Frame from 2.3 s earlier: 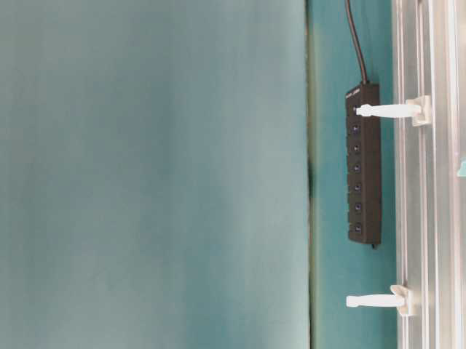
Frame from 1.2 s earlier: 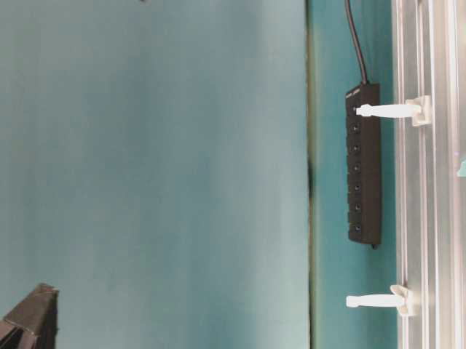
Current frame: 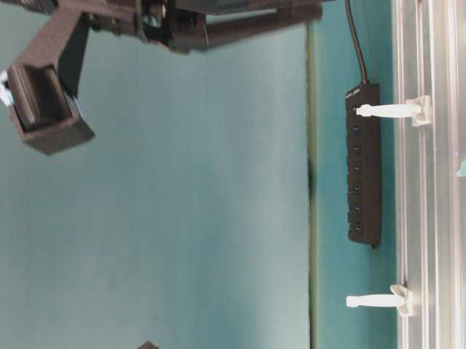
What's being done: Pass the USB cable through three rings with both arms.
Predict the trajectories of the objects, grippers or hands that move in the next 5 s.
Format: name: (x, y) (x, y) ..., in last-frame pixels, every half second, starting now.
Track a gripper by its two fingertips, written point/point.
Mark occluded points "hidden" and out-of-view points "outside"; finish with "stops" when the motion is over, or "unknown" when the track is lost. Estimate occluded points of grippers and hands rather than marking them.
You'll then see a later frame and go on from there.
right gripper: (320, 12)/(333, 0) (363, 19)/(381, 0) (392, 27)/(420, 0) (410, 35)/(452, 0) (437, 38)/(465, 0) (460, 36)/(465, 4) (465, 39)/(465, 13) (465, 46)/(465, 24) (465, 52)/(465, 35) (465, 52)/(465, 48) (461, 44)/(462, 40)

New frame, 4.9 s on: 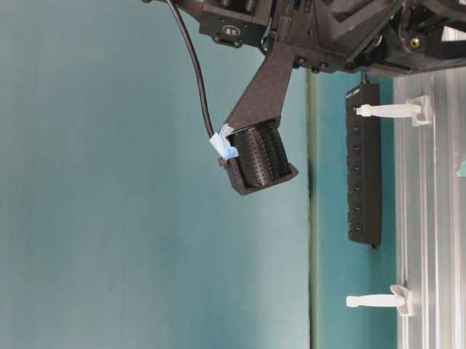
black USB cable: hidden (409, 51) (308, 10) hidden hidden hidden (394, 6) (392, 10) (377, 8) (367, 13) (367, 13)
left gripper: outside outside outside outside outside (173, 332)/(165, 327) (195, 259)/(187, 254) (254, 159)/(245, 154) (313, 89)/(306, 84) (340, 41)/(332, 35) (371, 18)/(363, 13)
right gripper: (465, 52)/(465, 49) (439, 10)/(448, 5) outside outside outside outside outside outside outside outside outside

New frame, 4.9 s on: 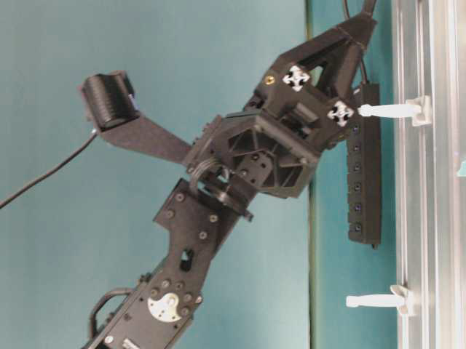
black USB cable: (368, 12) (365, 16) (367, 14) (366, 19) (365, 20) (366, 20) (362, 23) (349, 27) (333, 29) (336, 34) (338, 38)
left gripper: (374, 20)/(366, 14) (359, 13)/(349, 8) (382, 10)/(367, 7) (384, 0)/(366, 0) (402, 0)/(379, 0) (400, 0)/(386, 0) (392, 8)/(384, 6) (376, 17)/(369, 11) (358, 20)/(350, 14) (358, 26)/(351, 19) (359, 30)/(352, 23)

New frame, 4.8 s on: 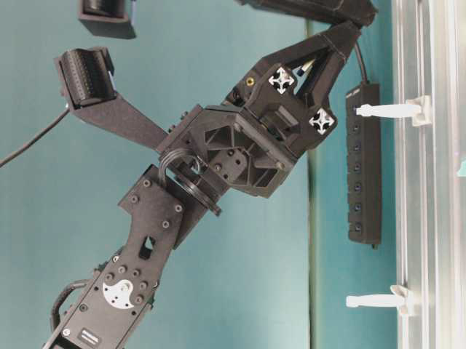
black USB cable: (338, 38) (339, 38) (344, 36) (384, 51) (398, 66) (400, 79) (398, 84) (384, 92) stops
left gripper: (358, 29)/(352, 23) (360, 31)/(352, 25) (356, 52)/(344, 50) (316, 190)/(288, 186) (311, 196)/(285, 192) (335, 243)/(307, 233) (354, 234)/(326, 225) (376, 201)/(345, 202) (382, 169)/(350, 174) (409, 151)/(377, 158) (410, 134)/(382, 138)
right gripper: (370, 19)/(376, 12) (374, 20)/(379, 13) (379, 19)/(383, 12) (408, 22)/(413, 15) (417, 49)/(421, 43) (419, 72)/(423, 67) (418, 80)/(423, 74) (402, 99)/(407, 94) stops

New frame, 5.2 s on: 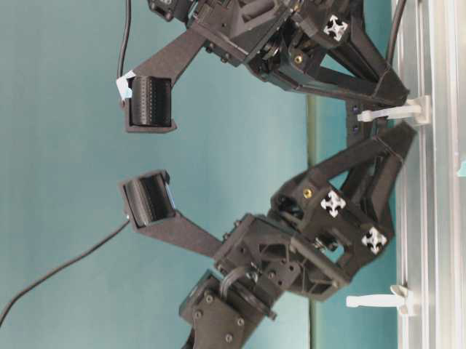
black USB cable: (383, 93) (383, 95) (398, 103) (385, 104) (386, 106) (385, 107) (385, 107) (383, 109) (381, 117) (386, 132) (399, 142)
left gripper: (411, 127)/(384, 131) (406, 129)/(399, 127) (415, 165)/(408, 162) (385, 174)/(378, 170) (338, 182)/(330, 176) (323, 177)/(315, 169) (324, 177)/(315, 170) (330, 189)/(311, 184) (311, 237)/(285, 228) (253, 329)/(233, 314) outside
right gripper: (401, 102)/(407, 96) (400, 103)/(408, 99) (391, 86)/(400, 79) (350, 111)/(366, 107) (330, 156)/(348, 159) (340, 166)/(361, 171) (347, 173)/(354, 173) (348, 171)/(354, 169) (353, 177)/(358, 175) (369, 201)/(375, 197) (393, 220)/(399, 216)

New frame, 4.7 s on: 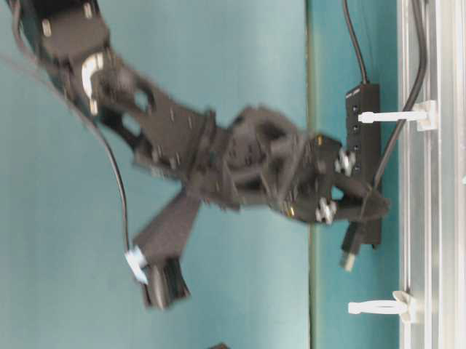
black USB cable: (395, 137) (401, 146) (404, 154) (407, 165) (409, 172) (411, 174) (414, 174) stops
left gripper: (242, 348)/(222, 345) outside outside outside outside outside (393, 340)/(366, 332) (402, 331)/(370, 324) (406, 322)/(378, 316) (399, 320)/(387, 315) (391, 335)/(381, 331)
right gripper: (383, 210)/(389, 206) (399, 226)/(404, 223) (408, 241)/(414, 238) (406, 266)/(412, 263) (405, 285)/(410, 282) (407, 289)/(412, 286) (407, 294)/(413, 291) (406, 299)/(412, 295) (405, 302)/(411, 298) (400, 302)/(406, 299) (397, 292)/(411, 293)

